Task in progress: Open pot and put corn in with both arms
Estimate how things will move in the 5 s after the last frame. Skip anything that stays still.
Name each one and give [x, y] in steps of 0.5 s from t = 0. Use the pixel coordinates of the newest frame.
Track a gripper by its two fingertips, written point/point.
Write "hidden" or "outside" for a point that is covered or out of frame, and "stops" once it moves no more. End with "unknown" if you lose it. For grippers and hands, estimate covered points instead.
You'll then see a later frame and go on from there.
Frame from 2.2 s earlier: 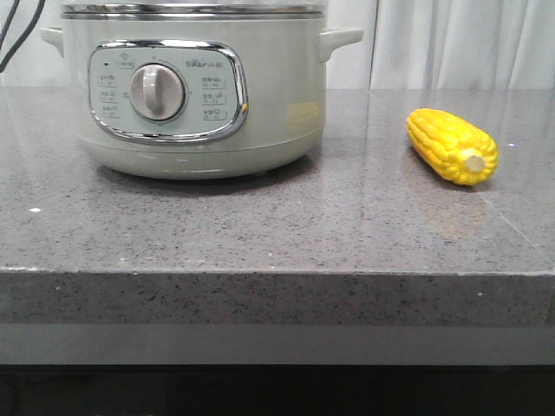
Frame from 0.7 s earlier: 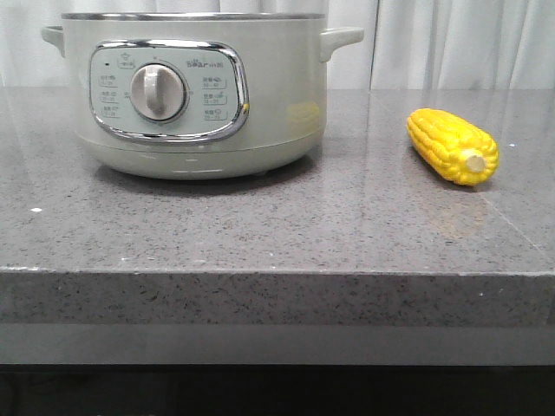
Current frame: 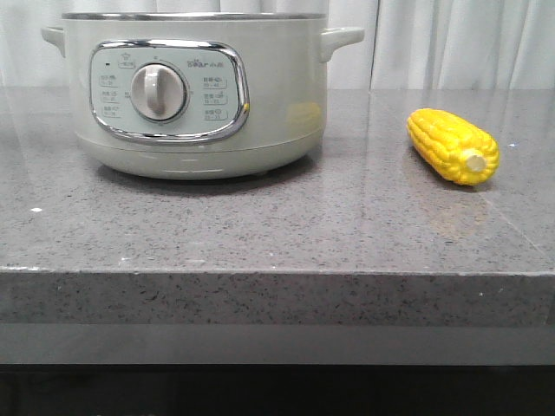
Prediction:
yellow corn cob: [451, 146] [451, 146] [454, 146] [462, 146] [471, 100] hidden hidden hidden [232, 11] hidden hidden
right gripper: outside [478, 86]/[553, 81] [420, 136]/[494, 130] [417, 149]/[472, 136] [424, 106]/[477, 90] outside outside outside [187, 29]/[234, 19] [184, 20]/[229, 15] [180, 0]/[227, 3]

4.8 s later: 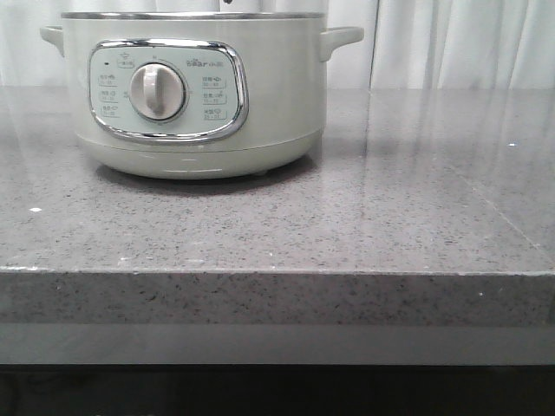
glass pot lid with steel rim: hidden hidden hidden hidden [189, 0] [206, 1] [201, 2] [192, 4] stops

